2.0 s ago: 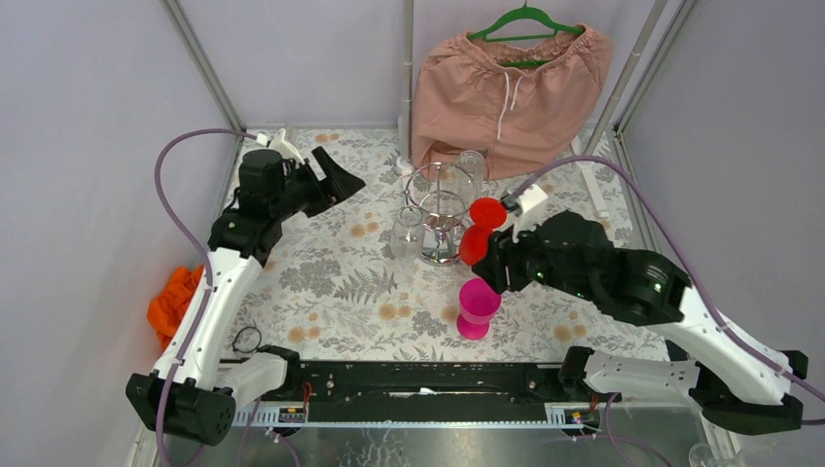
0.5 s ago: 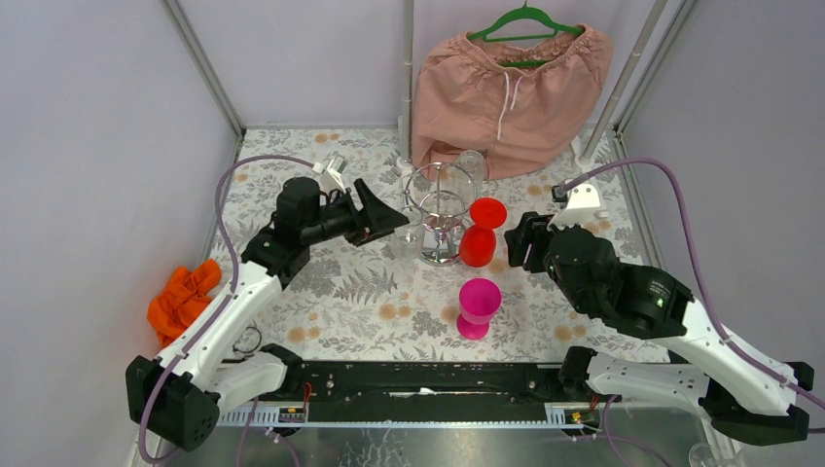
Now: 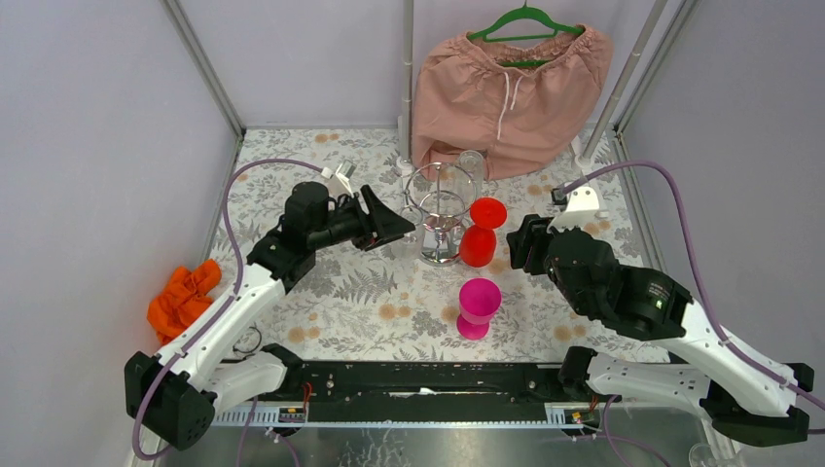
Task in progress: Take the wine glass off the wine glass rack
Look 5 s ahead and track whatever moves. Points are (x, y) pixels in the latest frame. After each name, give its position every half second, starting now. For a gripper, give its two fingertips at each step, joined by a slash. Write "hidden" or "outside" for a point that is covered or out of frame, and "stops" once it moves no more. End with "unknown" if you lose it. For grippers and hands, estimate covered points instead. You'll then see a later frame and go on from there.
clear wine glass: (407, 233) (407, 233) (407, 233) (407, 233) (407, 233) (407, 233) (406, 236) (402, 242) (396, 238) (386, 203) (418, 179)
robot's left gripper: (407, 237)/(418, 229) (408, 230)/(417, 223) (410, 224)/(416, 219) (412, 224)/(416, 221) (410, 226)/(411, 225) (411, 227)/(411, 225) (410, 226)/(410, 224) (405, 232)/(406, 230) (395, 235)/(395, 233) (382, 205)/(383, 204) (412, 181)/(412, 181)
robot's right gripper: (509, 235)/(533, 233) (510, 237)/(531, 235) (513, 237)/(530, 235) (510, 238)/(527, 236) (504, 241)/(520, 239) (496, 241)/(512, 238) (493, 241)/(509, 238) (490, 241)/(506, 237) (488, 242)/(503, 238) (482, 240)/(496, 237) (495, 226)/(510, 223)

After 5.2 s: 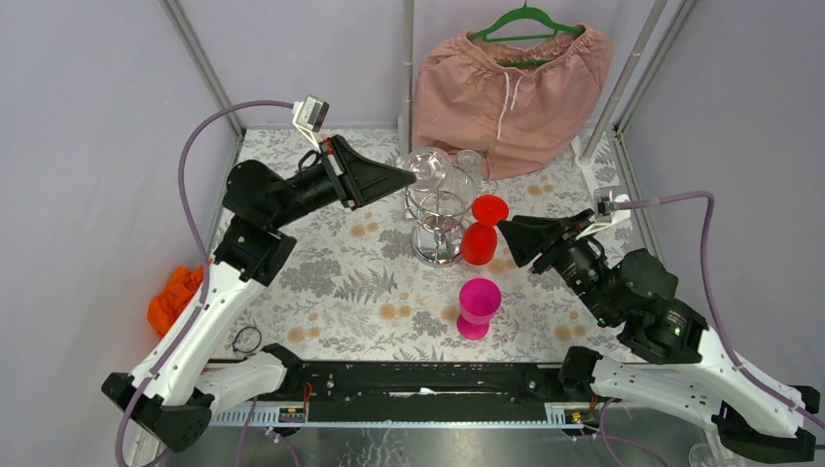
clear wine glass: (429, 172) (443, 182) (440, 194) (434, 197) (419, 171) (394, 124) (391, 121) (397, 118) (411, 120) (418, 124) (424, 126)
robot's left gripper: (416, 177)/(416, 177) (407, 193)/(406, 193) (389, 213)/(387, 214) (384, 209)/(381, 210) (374, 200)/(372, 201) (353, 135)/(351, 136) (353, 131)/(351, 132) (357, 127)/(355, 128) (374, 129)/(373, 129) (384, 131)/(382, 131) (390, 131)/(389, 132)
robot's right gripper: (497, 221)/(512, 216) (492, 220)/(510, 208) (490, 221)/(510, 191) (461, 235)/(476, 196) (450, 214)/(470, 178) (487, 90)/(516, 84) (487, 72)/(493, 74) (493, 86)/(481, 89) (462, 112)/(447, 112) (453, 121)/(438, 122) (441, 123)/(429, 123)

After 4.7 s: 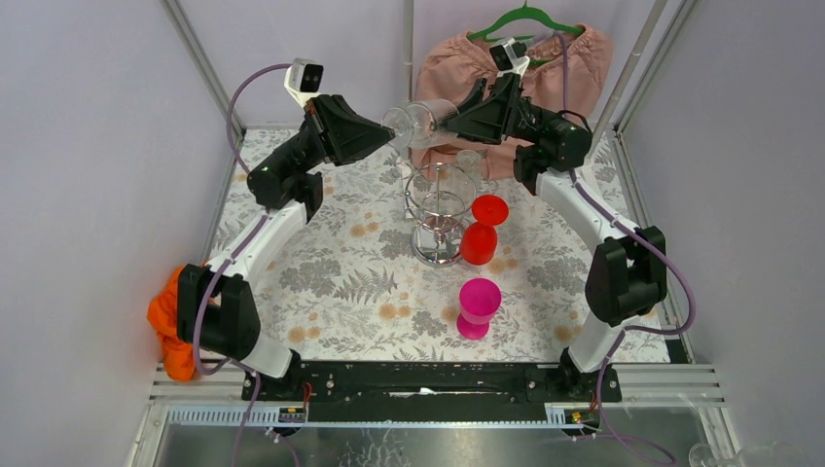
clear wine glass: (421, 125) (425, 126) (431, 133) (441, 144) (454, 163) (458, 176) (441, 207) (421, 253) (412, 286) hidden hidden
robot's left gripper: (389, 130)/(388, 130) (390, 131)/(389, 131) (391, 135)/(390, 135) (400, 143)/(396, 144) (414, 144)/(401, 148) (432, 138)/(417, 141) (370, 115)/(395, 107) (311, 158)/(337, 136) (311, 171)/(338, 152) (313, 176)/(340, 160) (316, 180)/(343, 165)
robot's right gripper: (448, 124)/(432, 124) (442, 122)/(432, 122) (448, 127)/(440, 127) (460, 140)/(454, 140) (471, 162)/(468, 161) (479, 185)/(477, 182) (434, 209)/(435, 208) (391, 283)/(393, 281) (407, 308)/(410, 305) (404, 328)/(407, 326) (401, 332)/(404, 330)

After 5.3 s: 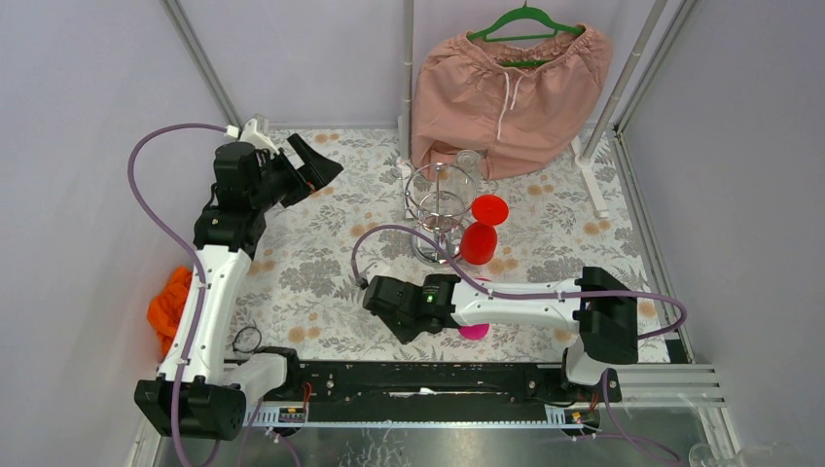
robot's left gripper: (316, 182)/(343, 166) (318, 185)/(345, 169) (318, 188)/(345, 172) (319, 189)/(346, 173) (320, 189)/(347, 174) (325, 188)/(351, 172) (328, 187)/(353, 172) (334, 191)/(358, 175) stops
robot's right gripper: (400, 333)/(402, 330) (396, 331)/(399, 328) (394, 330)/(398, 327) (386, 329)/(398, 318) (399, 273)/(416, 264) (513, 194)/(533, 198) (529, 192)/(540, 200) (513, 196)/(517, 203) (507, 201)/(510, 206) (501, 210)/(503, 211) (505, 209)/(505, 209)

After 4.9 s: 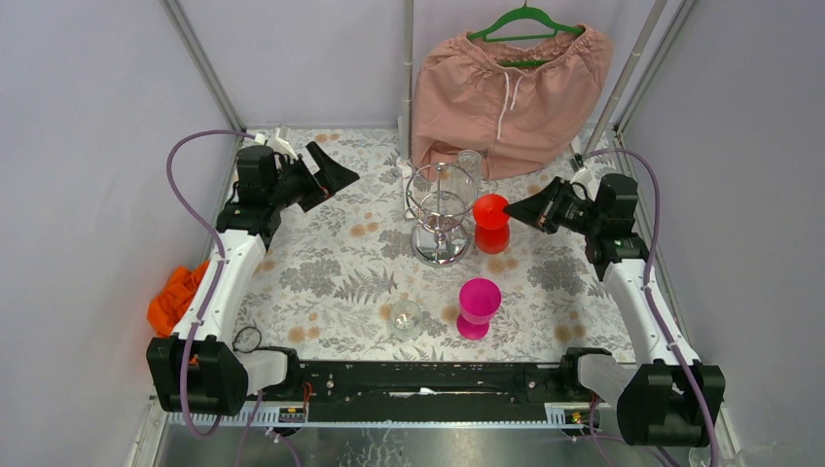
red wine glass: (491, 224) (495, 230) (499, 230) (506, 194) (491, 165) (443, 155) (415, 148) (391, 150) (383, 160) (375, 167) (367, 171)
robot's left gripper: (337, 190)/(359, 175) (338, 191)/(361, 175) (340, 192)/(362, 177) (341, 189)/(362, 174) (364, 154)/(367, 148) (371, 141)/(356, 142) (371, 154)/(355, 156) (371, 162)/(353, 169) (362, 174)/(352, 181) (359, 178)/(351, 184) (353, 184)/(351, 185)
robot's right gripper: (505, 209)/(505, 209) (507, 212)/(507, 212) (513, 217)/(513, 217) (538, 195)/(538, 195) (540, 147)/(540, 147) (492, 148)/(492, 148) (450, 139)/(450, 139) (430, 136)/(430, 136) (438, 147)/(438, 147) (432, 151)/(432, 151) (425, 152)/(425, 152)

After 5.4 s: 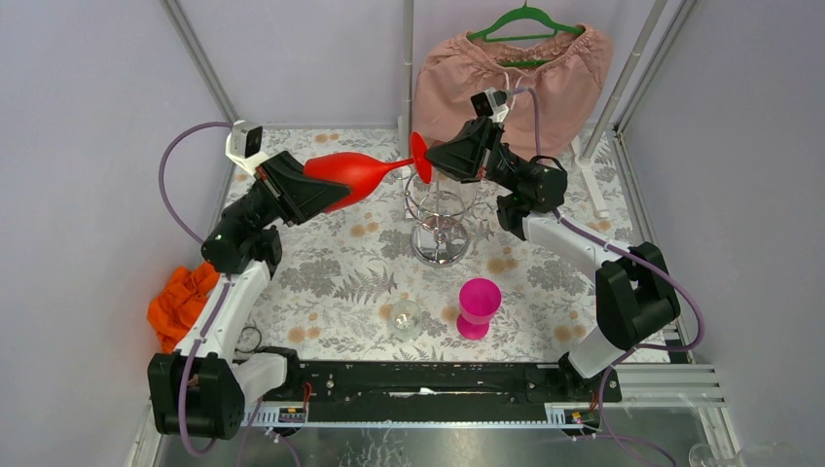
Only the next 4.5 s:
red wine glass: (360, 174) (355, 174) (318, 149) (295, 162) (283, 178) (281, 193) (293, 221) (313, 254) (325, 282) (342, 304)
robot's left gripper: (351, 187)/(350, 188) (350, 190)/(349, 192) (329, 159)/(330, 160) (308, 160)/(310, 159) (292, 176)/(294, 175) (297, 181)/(299, 180) (305, 221)/(307, 221) (331, 255)/(333, 254) (342, 284)/(344, 285) (356, 310)/(358, 311)
robot's right gripper: (424, 153)/(423, 153) (431, 153)/(413, 159) (444, 175)/(433, 176) (489, 178)/(498, 174) (504, 184)/(525, 185) (509, 182)/(532, 184) (507, 182)/(531, 185) (506, 185)/(530, 189) stops

